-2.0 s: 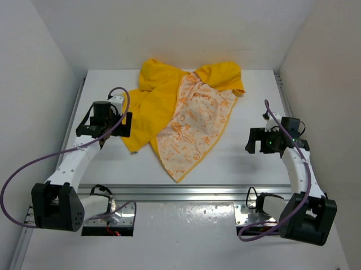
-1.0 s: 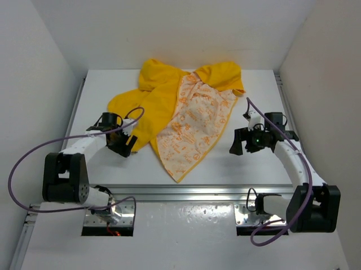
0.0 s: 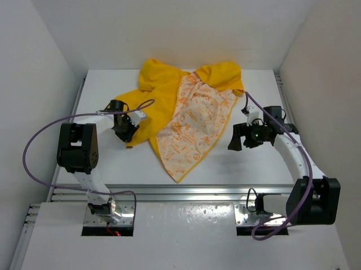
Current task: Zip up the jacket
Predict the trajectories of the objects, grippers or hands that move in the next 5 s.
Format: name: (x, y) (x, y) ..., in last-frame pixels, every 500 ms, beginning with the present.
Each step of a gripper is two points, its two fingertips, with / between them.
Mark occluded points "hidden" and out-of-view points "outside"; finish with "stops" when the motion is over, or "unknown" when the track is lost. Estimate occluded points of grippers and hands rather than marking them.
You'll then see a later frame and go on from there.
yellow jacket with patterned lining: (180, 111) (183, 112) (188, 115) (190, 117) (191, 118) (191, 120) (192, 123) (194, 128) (195, 130) stops
robot's left gripper: (128, 139)/(131, 141) (136, 136)/(136, 136) (145, 135)/(145, 135) (151, 140)/(151, 140) (156, 144)/(156, 144) (156, 144)/(156, 144) (156, 146)/(156, 146) (153, 140)/(155, 147) (156, 137)/(157, 152) (161, 142)/(161, 156) (163, 145)/(164, 155)
robot's right gripper: (228, 148)/(243, 144) (215, 141)/(227, 132) (183, 132)/(190, 117) (166, 145)/(168, 125) (158, 145)/(157, 126) (159, 149)/(157, 133) (157, 142)/(157, 140) (164, 145)/(164, 144) (169, 153)/(169, 153) (167, 152)/(167, 151) (167, 151)/(167, 150)

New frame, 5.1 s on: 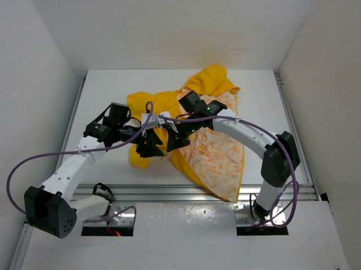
robot's left gripper: (163, 144)/(164, 154) (159, 146)/(160, 153) (158, 143)/(159, 150) (160, 145)/(160, 149) (160, 147)/(160, 147) (156, 144)/(156, 144) (154, 129)/(154, 129) (154, 127)/(154, 127) (157, 129)/(157, 129) (157, 129)/(157, 129) (151, 122)/(151, 122)
robot's right gripper: (167, 150)/(167, 150) (164, 148)/(164, 147) (164, 147)/(164, 147) (162, 146)/(162, 145) (163, 149)/(161, 141) (181, 121)/(184, 124) (161, 115)/(161, 124) (159, 118)/(160, 127) (156, 117)/(156, 119) (160, 114)/(160, 123) (178, 113)/(178, 119)

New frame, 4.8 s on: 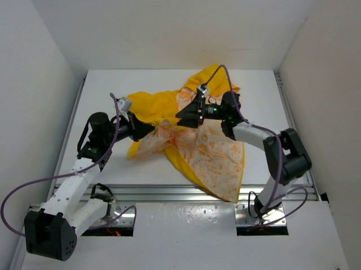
robot's left gripper: (154, 126)/(154, 126) (151, 121)/(151, 121) (153, 123)/(153, 123) (154, 124)/(156, 126) (159, 131)/(160, 132) (160, 134)/(161, 134) (162, 138)/(162, 138) (163, 138)/(164, 144) stops
robot's right gripper: (176, 115)/(177, 122) (163, 124)/(164, 131) (153, 111)/(154, 115) (150, 119)/(150, 119) (153, 124)/(153, 124) (154, 127)/(154, 127) (156, 130)/(156, 130) (156, 131)/(156, 131) (156, 131)/(156, 131) stops

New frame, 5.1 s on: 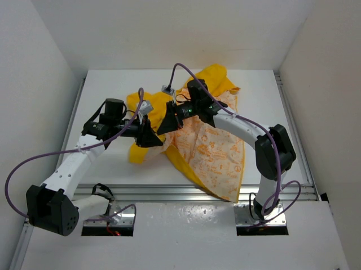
yellow jacket with patterned lining: (195, 130) (195, 130) (195, 130) (195, 130) (195, 130) (195, 129) (195, 129) (195, 127) (192, 126) (188, 124) (187, 124)
robot's left gripper: (162, 140)/(163, 143) (162, 139)/(163, 141) (162, 138)/(163, 141) (163, 139)/(163, 140) (160, 132)/(160, 132) (158, 128)/(158, 128) (156, 126)/(156, 126) (155, 125)/(155, 125) (154, 125)/(154, 125) (151, 122)/(151, 122) (148, 120)/(149, 121)
robot's right gripper: (156, 134)/(156, 134) (156, 133)/(156, 133) (156, 133)/(156, 133) (156, 133)/(157, 131) (217, 116)/(220, 116) (240, 167)/(247, 169) (241, 166)/(247, 168) (240, 161)/(241, 161) (252, 117)/(253, 117) (193, 155)/(199, 153) (201, 167)/(209, 163)

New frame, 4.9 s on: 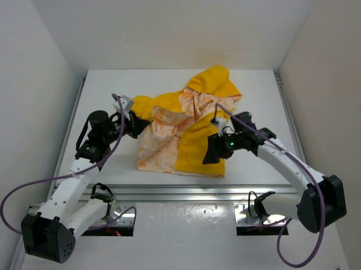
yellow jacket with patterned lining: (187, 124) (186, 124) (184, 124) (182, 124) (182, 124) (184, 122) (190, 116) (195, 119) (195, 122) (195, 123) (189, 125)
robot's left gripper: (149, 121)/(149, 121) (145, 119)/(145, 119) (136, 117)/(136, 117) (128, 116)/(129, 116) (127, 117)/(127, 117) (132, 120)/(132, 120) (129, 123)/(129, 123) (117, 122)/(117, 122) (138, 113)/(138, 113) (165, 125)/(165, 125) (167, 118)/(167, 118)
robot's right gripper: (203, 162)/(212, 158) (190, 158)/(202, 155) (182, 165)/(198, 161) (179, 166)/(194, 164) (182, 169)/(190, 168) (197, 164)/(197, 164) (222, 142)/(222, 142) (253, 126)/(253, 126) (230, 119)/(231, 119) (201, 112)/(201, 112) (188, 113)/(188, 113)

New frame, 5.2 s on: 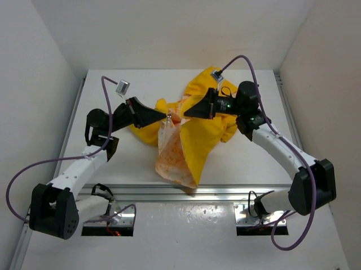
yellow jacket with patterned lining: (187, 125) (184, 125) (182, 125) (181, 125) (181, 125) (181, 125) (179, 125) stops
robot's left gripper: (166, 114)/(166, 114) (164, 111)/(164, 111) (164, 110)/(164, 110) (164, 111)/(164, 111) (163, 110)/(163, 110) (162, 110)/(162, 110) (160, 107)/(160, 107) stops
robot's right gripper: (184, 112)/(184, 112) (181, 108)/(181, 108) (177, 109)/(177, 109) (176, 104)/(176, 104) (175, 105)/(175, 105) (173, 106)/(173, 106) (171, 109)/(171, 108) (170, 105)/(170, 105) stops

